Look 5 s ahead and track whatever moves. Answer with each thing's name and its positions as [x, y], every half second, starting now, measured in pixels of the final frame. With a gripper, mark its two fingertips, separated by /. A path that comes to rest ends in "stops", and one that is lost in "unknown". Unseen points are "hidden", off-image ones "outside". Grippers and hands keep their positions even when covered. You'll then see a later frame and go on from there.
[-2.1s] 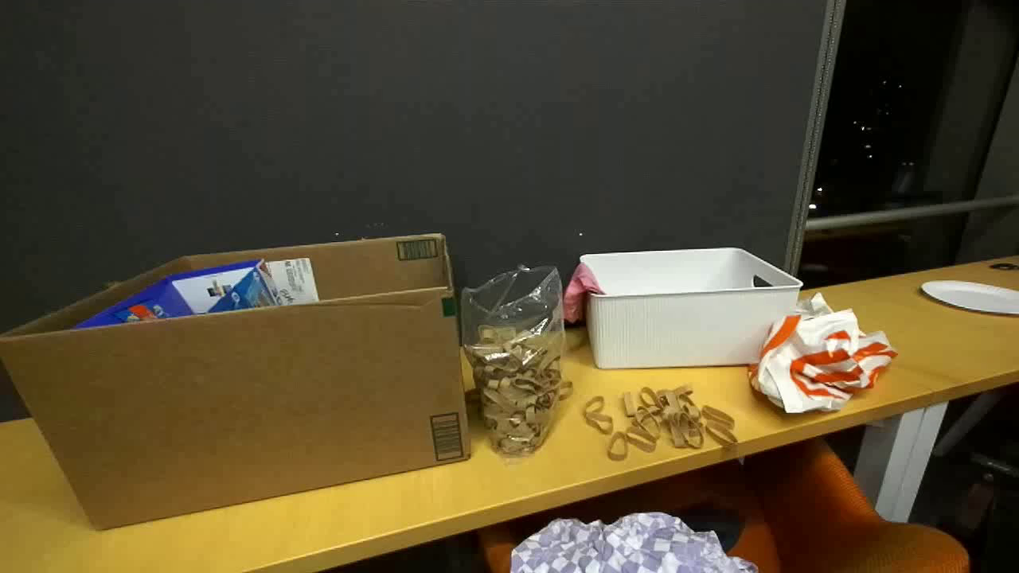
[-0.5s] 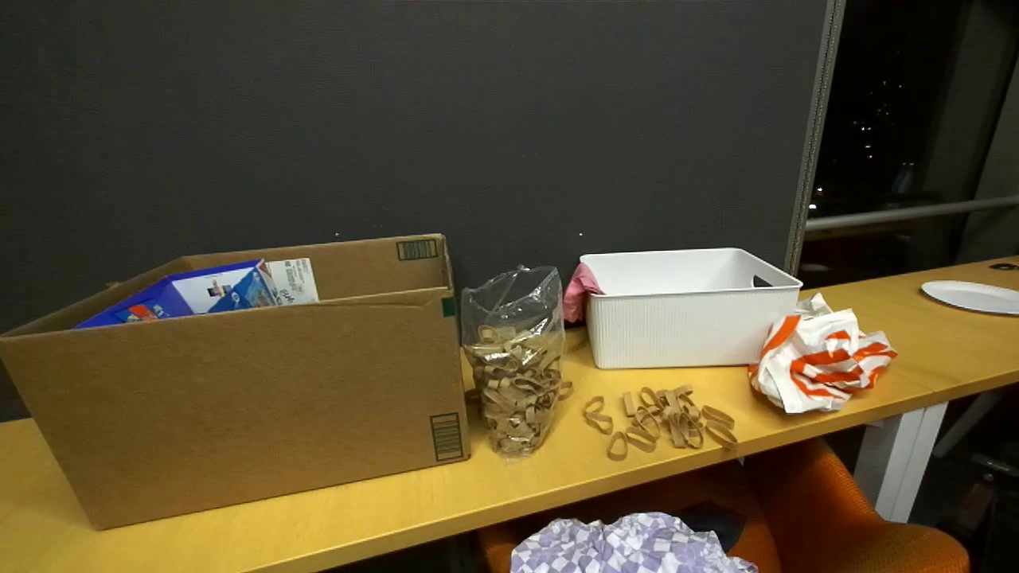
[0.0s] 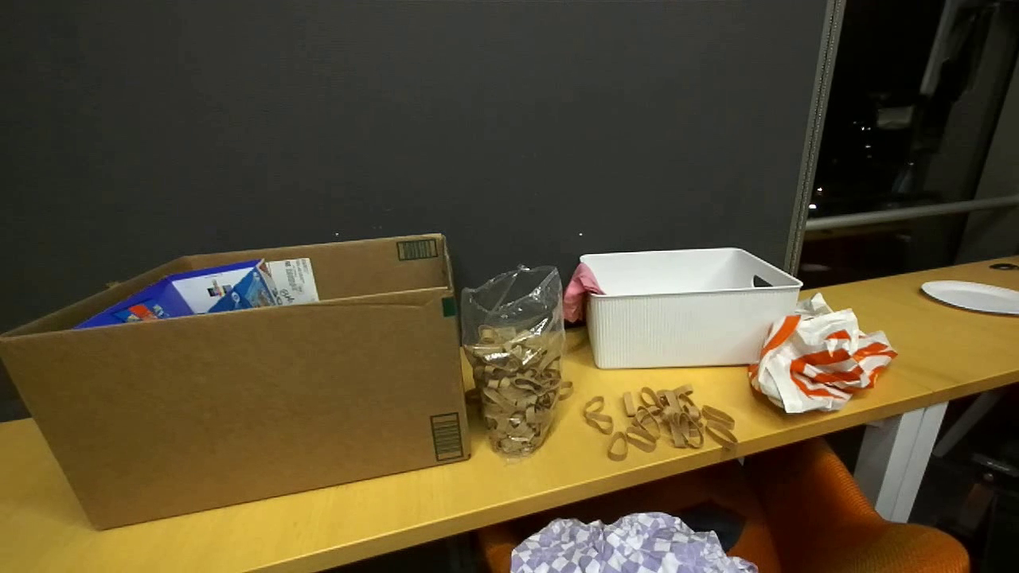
large bunch of tan rubber bands: [669, 414] [669, 414] [669, 414] [669, 414] [669, 414] [669, 415] [672, 417] [665, 401] [644, 324] [603, 244] [552, 242]
gripper: [923, 152]/[892, 163] [773, 252]/[730, 274] [765, 309]/[720, 326] [724, 354]/[683, 370] [697, 381]/[658, 399] [692, 401]/[654, 420] [677, 414]/[658, 424] [662, 409]/[659, 410] [644, 332]/[642, 333] [602, 229]/[599, 229] [545, 246]/[542, 247]

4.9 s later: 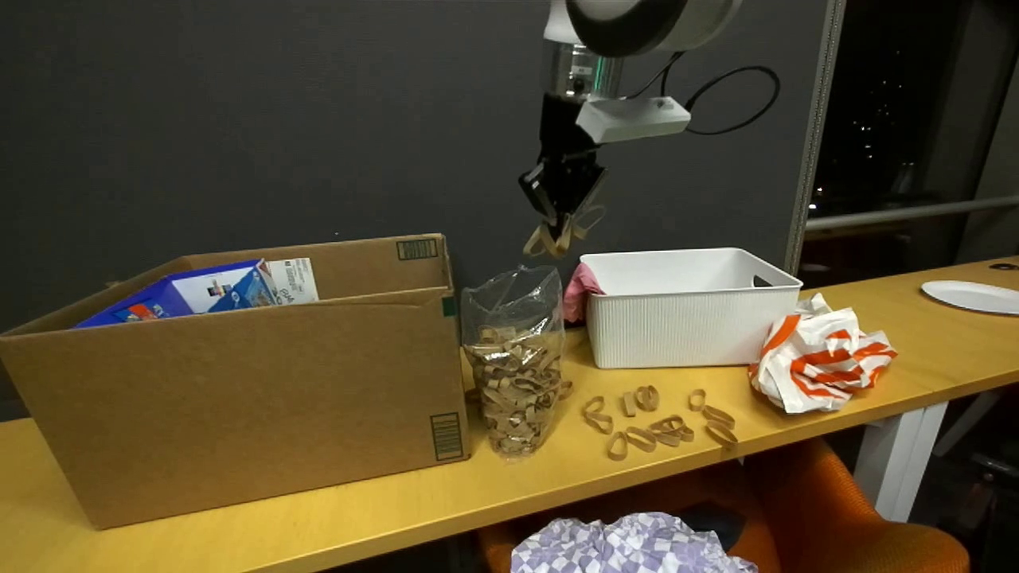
large bunch of tan rubber bands: [560, 234] [527, 263] [511, 280] [509, 328] [509, 339] stops
gripper: [560, 236]/[557, 237] [523, 265]/[520, 266] [510, 267]/[494, 274] [522, 254]/[483, 270] [567, 249]/[521, 265] [642, 289]/[589, 307] [734, 364]/[681, 384] [751, 376]/[701, 398] [723, 366]/[673, 384] [730, 403]/[679, 421] [710, 407]/[662, 426]

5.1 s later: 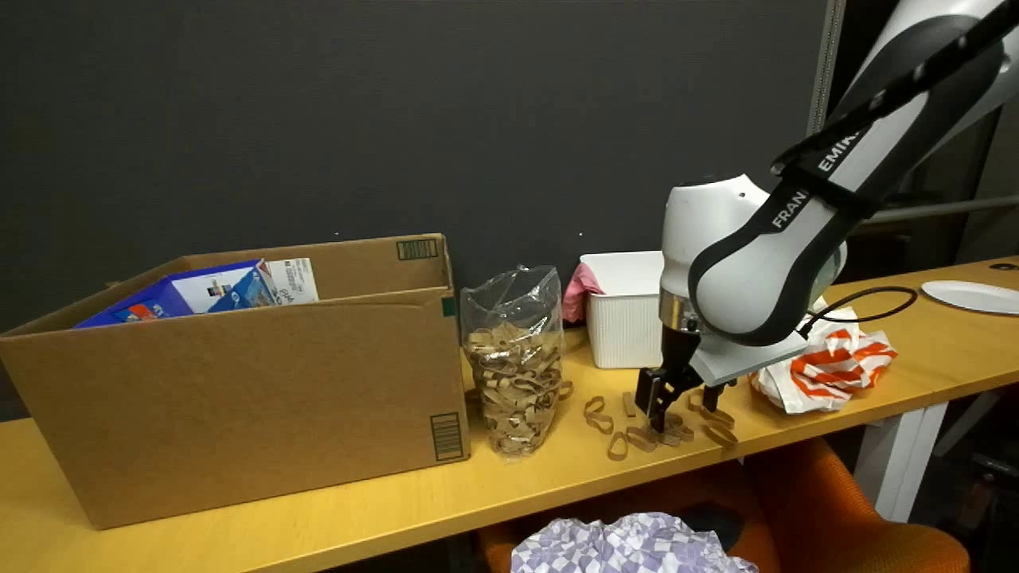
bunch of tan rubber bands: [661, 433] [660, 431] [659, 430] [649, 412] [633, 361] [607, 259] [546, 237] [524, 271] [513, 325] stops
gripper: [707, 408]/[660, 428] [693, 422]/[649, 441] [673, 429]/[653, 437] [660, 428]/[658, 429] [634, 364]/[632, 364] [611, 248]/[609, 248] [551, 235]/[549, 236] [519, 265]/[516, 266] [524, 261]/[496, 272] [562, 232]/[508, 250] [654, 235]/[597, 252]

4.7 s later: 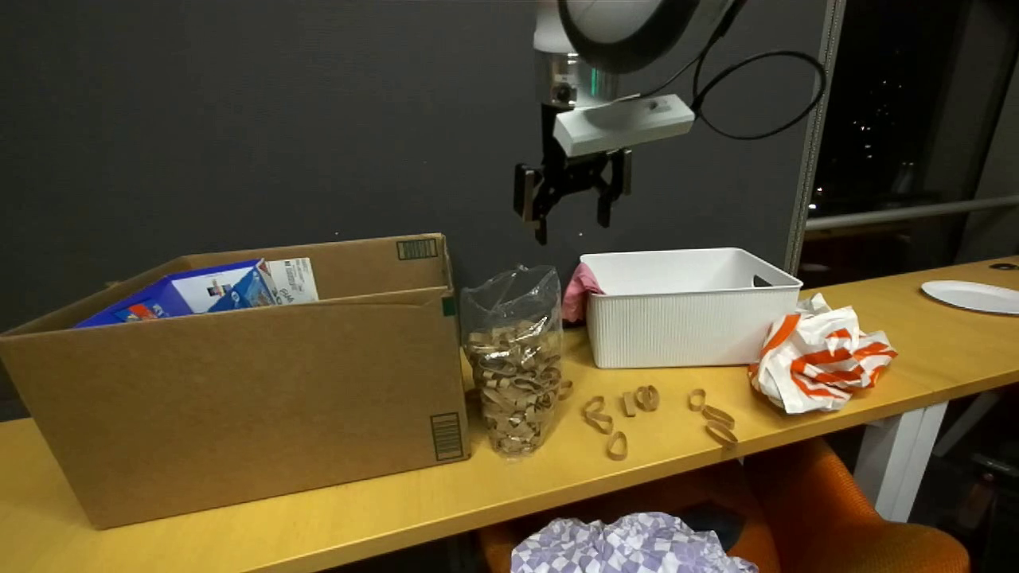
tan rubber band: [720, 433] [720, 433] [720, 433] [720, 433] [720, 433] [720, 433] [720, 433] [721, 432] [722, 432] [712, 416] [688, 384]
tan rubber band: [716, 417] [716, 417] [716, 417] [716, 417] [716, 417] [716, 417] [716, 417] [714, 418] [712, 418] [700, 403] [677, 371]
gripper: [601, 224]/[544, 240] [716, 263]/[659, 283] [840, 349]/[796, 375] [787, 360]/[755, 388] [759, 402]/[733, 436] [742, 402]/[715, 435] [727, 401]/[701, 432] [713, 412]/[697, 431] [703, 422]/[702, 423] [704, 411]/[703, 412] [671, 370]/[670, 371]

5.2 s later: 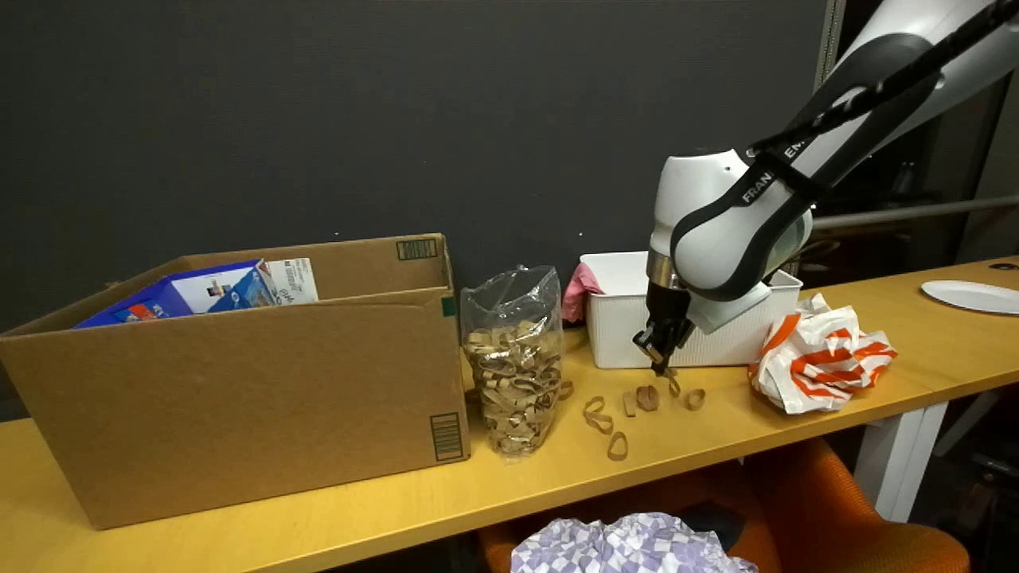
tan rubber band: [672, 382] [670, 399] [669, 409] stops
small bunch of tan rubber bands: [642, 399] [642, 399] [642, 399] [642, 399] [642, 399] [642, 399] [642, 399] [638, 392] [611, 306] [582, 245] [549, 254]
gripper: [660, 369]/[659, 370] [659, 379]/[642, 390] [663, 376]/[628, 398] [665, 389]/[630, 411] [665, 387]/[630, 409] [662, 388]/[634, 406] [647, 397]/[639, 403] [640, 393]/[637, 395] [612, 307]/[608, 309] [586, 223]/[582, 225] [554, 248]/[550, 250]

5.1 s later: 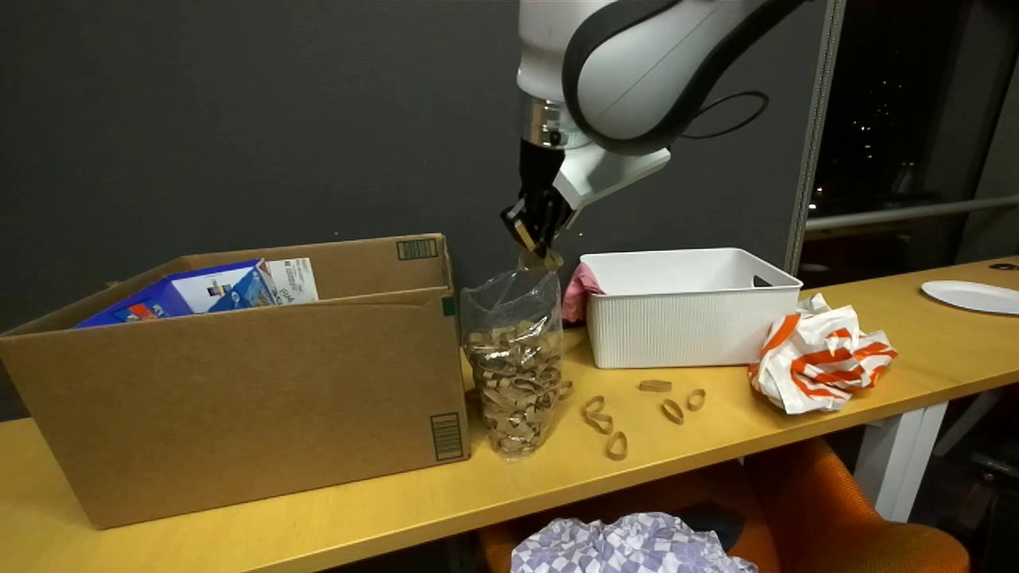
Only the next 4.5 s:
small bunch of tan rubber bands: [540, 261] [526, 284] [522, 331] stops
gripper: [545, 251]/[541, 253] [528, 257]/[520, 262] [535, 244]/[502, 265] [586, 226]/[538, 253] [689, 267]/[652, 292] [710, 311]/[693, 344] [663, 354]/[655, 396] [659, 359]/[655, 402] [641, 355]/[650, 403] [643, 349]/[659, 392]

